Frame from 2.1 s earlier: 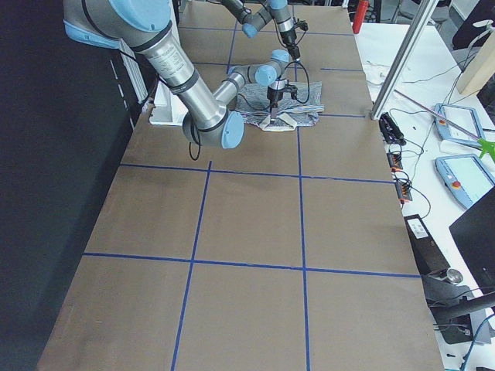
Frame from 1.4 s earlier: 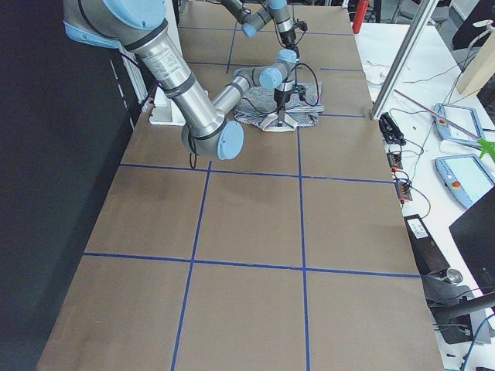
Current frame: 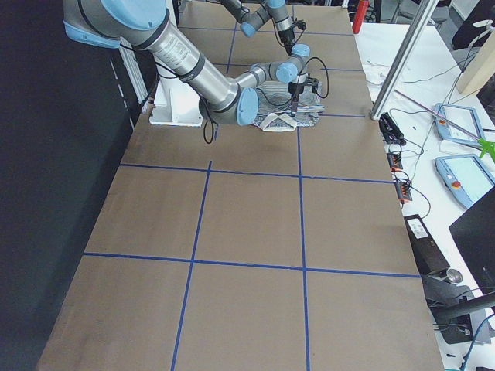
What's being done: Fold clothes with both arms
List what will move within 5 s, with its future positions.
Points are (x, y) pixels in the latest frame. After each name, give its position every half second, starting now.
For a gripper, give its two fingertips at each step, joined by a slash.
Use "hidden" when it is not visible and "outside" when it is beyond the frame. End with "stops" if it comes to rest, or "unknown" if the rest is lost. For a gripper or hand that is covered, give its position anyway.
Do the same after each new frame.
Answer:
robot's left gripper: (293, 63)/(296, 66) (293, 64)/(296, 66) (293, 63)/(296, 65) (291, 63)/(294, 65) (291, 63)/(294, 65) (291, 63)/(294, 65) (291, 63)/(294, 65) (291, 63)/(294, 65) (290, 64)/(293, 66) (277, 68)/(281, 70) (246, 77)/(251, 79)
robot's right gripper: (293, 107)/(293, 117) (302, 117)/(303, 127) (303, 111)/(304, 122) (271, 102)/(265, 114) (251, 105)/(241, 114) (244, 109)/(234, 116) (246, 112)/(237, 119) (242, 115)/(238, 118) (238, 115)/(238, 115) stops

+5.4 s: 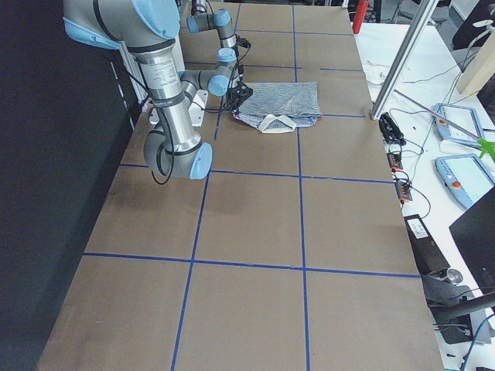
robot's left gripper: (236, 79)/(241, 82) (235, 81)/(240, 84) (235, 82)/(239, 85) (233, 83)/(237, 86) (234, 85)/(235, 85) (230, 75)/(230, 75) (238, 61)/(238, 62) (265, 67)/(265, 68) (296, 75)/(296, 75) (301, 70)/(305, 73) (289, 56)/(291, 58)
robot's right gripper: (237, 114)/(237, 114) (237, 114)/(237, 114) (237, 114)/(237, 114) (237, 114)/(237, 114) (237, 114)/(237, 114) (234, 108)/(234, 109) (246, 98)/(246, 98) (277, 101)/(277, 101) (301, 113)/(299, 114) (311, 107)/(302, 116) (315, 125)/(306, 139)

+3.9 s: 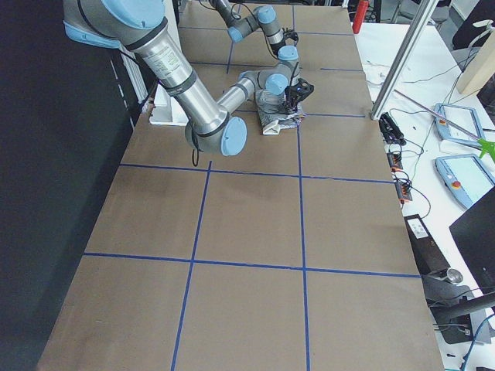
robot's left gripper: (290, 74)/(291, 74) (302, 72)/(306, 75) (290, 59)/(292, 62) (295, 29)/(293, 32) (296, 3)/(293, 7) outside/(280, 3) outside/(275, 3) outside/(272, 4) outside/(271, 3) stops
robot's right gripper: (297, 112)/(296, 112) (310, 107)/(302, 115) (313, 119)/(303, 132) (326, 159)/(320, 178) (317, 206)/(319, 230) (291, 218)/(294, 244) (286, 218)/(289, 243) (285, 214)/(290, 238) (285, 209)/(290, 234) (284, 208)/(290, 232) (286, 203)/(293, 227)

